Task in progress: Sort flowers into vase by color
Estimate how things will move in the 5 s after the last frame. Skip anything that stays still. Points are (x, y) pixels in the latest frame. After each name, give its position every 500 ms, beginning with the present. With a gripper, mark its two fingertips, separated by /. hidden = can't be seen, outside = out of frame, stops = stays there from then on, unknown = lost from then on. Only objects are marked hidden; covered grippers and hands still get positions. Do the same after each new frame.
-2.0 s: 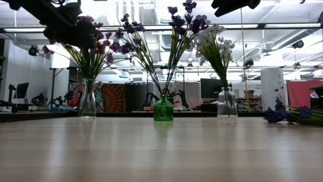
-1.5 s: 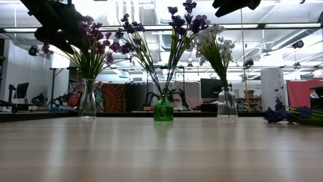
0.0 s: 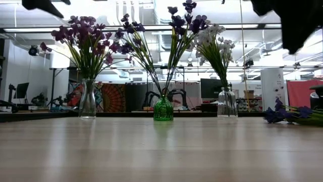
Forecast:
dark purple flower bunch: (299, 115) (299, 115) (304, 115) (298, 116) (261, 70) (225, 42) (188, 24) (159, 12) (159, 20) (159, 28) (159, 31)
robot's left gripper: (63, 19)/(69, 8) outside outside outside stops
robot's right gripper: (285, 46)/(291, 51) outside outside outside (319, 104)/(319, 104) outside outside (160, 11)/(160, 11) (163, 18)/(163, 18) (160, 27)/(160, 27) (159, 28)/(159, 28)

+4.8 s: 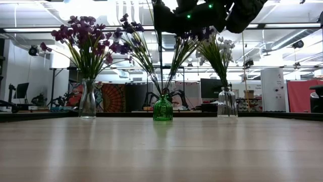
dark purple flower bunch: (159, 30) (159, 33) (158, 33) (158, 37) (158, 40) (156, 44) (155, 46) (152, 46) (151, 50) stops
robot's right gripper: (159, 27)/(159, 27) (159, 30)/(159, 30) (159, 29)/(159, 29) (159, 32)/(159, 32) (159, 35)/(159, 35) (159, 38)/(159, 38) (159, 39)/(159, 39) (157, 37)/(157, 37) (153, 37)/(159, 38) (155, 23)/(164, 24) outside

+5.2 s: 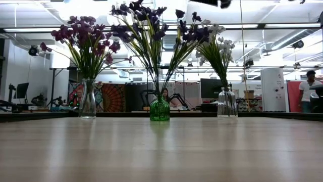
robot's left gripper: outside outside (72, 1)/outside (64, 22)/outside (72, 44)/(52, 27) (79, 48)/(63, 34) (80, 57)/(64, 42) (80, 62)/(65, 48) stops
robot's right gripper: outside (213, 11)/(215, 16) (231, 32)/(232, 37) (235, 28)/(237, 33) (242, 25)/(244, 30) (251, 27)/(250, 32) (250, 54)/(249, 56) stops

